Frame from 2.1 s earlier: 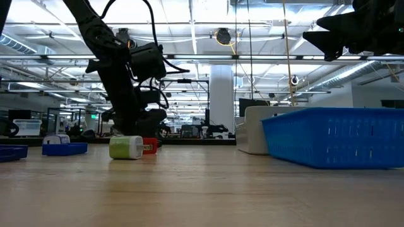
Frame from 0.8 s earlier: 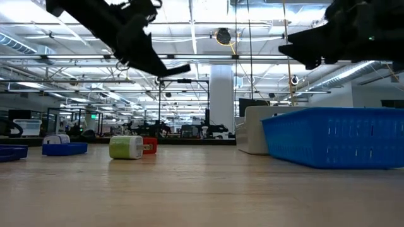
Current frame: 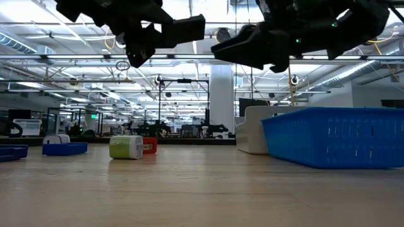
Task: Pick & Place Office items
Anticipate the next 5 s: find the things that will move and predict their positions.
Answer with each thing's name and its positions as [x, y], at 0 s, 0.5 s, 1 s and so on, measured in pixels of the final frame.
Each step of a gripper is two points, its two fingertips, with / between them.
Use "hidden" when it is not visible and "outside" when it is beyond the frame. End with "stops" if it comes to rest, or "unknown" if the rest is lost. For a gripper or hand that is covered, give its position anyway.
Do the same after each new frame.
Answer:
flat black rectangular device: [184, 30] [188, 37] [187, 37] [187, 35] [187, 36] [203, 19] [237, 10] [275, 17] [300, 51] [317, 47] [309, 75]
robot's left gripper: [173, 43]/[170, 25] [177, 48]/[176, 30] [177, 48]/[175, 30] [178, 50]/[176, 29] [171, 26]/[166, 1] [139, 24]/[132, 11] [118, 44]/[114, 35] [111, 58]/[108, 49] [110, 66]/[108, 58] stops
robot's right gripper: [215, 52]/[212, 49] [197, 42]/[195, 38] [197, 37]/[195, 35] [197, 33]/[195, 32] [197, 32]/[196, 32] [214, 13]/[212, 15] [246, 7]/[244, 10] [289, 12]/[285, 17] [312, 35]/[307, 40] [331, 26]/[324, 31] [327, 37]/[321, 42]

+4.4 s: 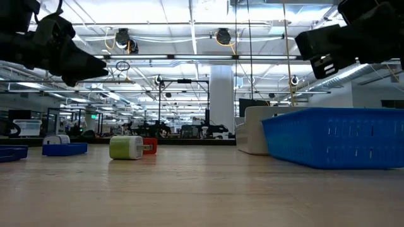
flat black rectangular device: [319, 42] [311, 70] [303, 98] [299, 116] [300, 117] hidden hidden hidden hidden hidden hidden
robot's right gripper: [329, 27]/[322, 33] [327, 35]/[321, 40] [312, 67]/[307, 71] [306, 97]/[302, 100] [307, 98]/[303, 101] [308, 98]/[302, 101] [300, 75]/[295, 80] [297, 1]/[292, 7] [294, 4]/[290, 8] [312, 2]/[308, 6] [321, 6]/[316, 10]

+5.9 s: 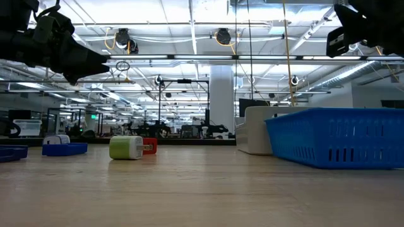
red wall charger: [143, 146] [143, 146] [143, 146] [143, 146] [143, 146] [143, 146] [143, 146] [143, 146] [143, 146] [139, 146] [121, 146]
robot's left gripper: [110, 68]/[107, 60] [110, 68]/[107, 60] [111, 59]/[109, 48] [108, 57]/[102, 38] [72, 107]/[82, 97] [84, 113]/[96, 109] [117, 103]/[124, 96] [130, 95]/[123, 97] [146, 107]/[138, 111] [156, 133]/[147, 137] [130, 147]/[125, 148]
robot's right gripper: [345, 5]/[336, 13] [343, 17]/[333, 23] [343, 20]/[333, 27] stops

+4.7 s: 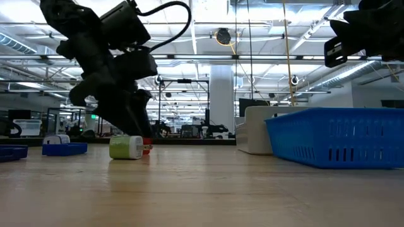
red wall charger: [137, 146] [111, 146] [94, 145] [94, 145] [93, 146] [92, 146] [92, 146] [92, 146] [93, 146] [117, 131] [147, 113]
small dark blue case: [65, 149] [62, 149] [60, 149] [56, 150] [51, 150] stops
robot's left gripper: [151, 135]/[142, 137] [125, 148]/[123, 148] [114, 133]/[119, 131] [92, 136]/[104, 132] [89, 136]/[89, 132] [99, 134]/[89, 135] [91, 143]/[83, 145] [96, 152]/[88, 155] [97, 152]/[90, 155] [125, 126]/[120, 131] [154, 111]/[152, 116]
robot's right gripper: [342, 23]/[333, 29] [342, 23]/[333, 30] [342, 23]/[333, 30] [342, 23]/[333, 30] [342, 23]/[333, 30] [342, 25]/[333, 32] [342, 26]/[333, 32] [342, 25]/[333, 32] [342, 25]/[333, 32] [328, 29]/[321, 35] [308, 34]/[303, 40]

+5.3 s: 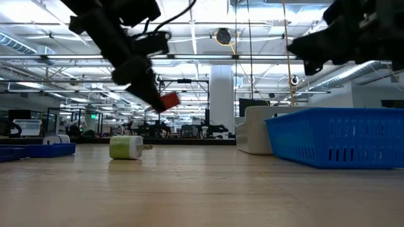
red wall charger: [165, 102] [174, 71] [162, 40] [154, 48] [154, 48] [156, 49] [165, 49] [192, 39] [220, 29] [236, 39] [245, 62]
robot's left gripper: [166, 104]/[166, 106] [171, 89]/[167, 83] [164, 59]/[155, 31] [153, 65]/[145, 35] [154, 66]/[146, 34] [156, 68]/[147, 30] [169, 59]/[154, 14] [142, 41]/[138, 16] [107, 55]/[109, 41] [107, 56]/[103, 40] [107, 70]/[103, 57]
robot's right gripper: [288, 44]/[284, 49] [240, 46]/[239, 48] [204, 56]/[203, 55] [178, 36]/[172, 41] [164, 37]/[160, 40] [165, 43]/[163, 44] [170, 40]/[166, 45] [194, 26]/[189, 32] [227, 15]/[222, 22] [243, 32]/[240, 38] [246, 57]/[244, 63]

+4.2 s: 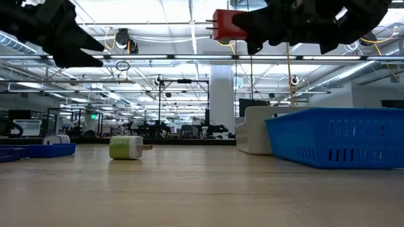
red wall charger: [231, 25] [240, 48] [248, 70] [263, 80] [277, 84] [275, 96] [273, 104] [272, 107] hidden hidden hidden
robot's left gripper: [104, 64]/[104, 50] [108, 62]/[103, 47] [107, 71]/[103, 58] stops
robot's right gripper: [236, 19]/[231, 26] [244, 44]/[242, 49] [250, 70]/[248, 75] [266, 71]/[263, 77] [280, 73]/[276, 79] [275, 86]/[272, 91] [273, 96]/[271, 101] [274, 101]/[272, 106] [274, 102]/[272, 107] [274, 101]/[271, 106] [271, 93]/[269, 98]

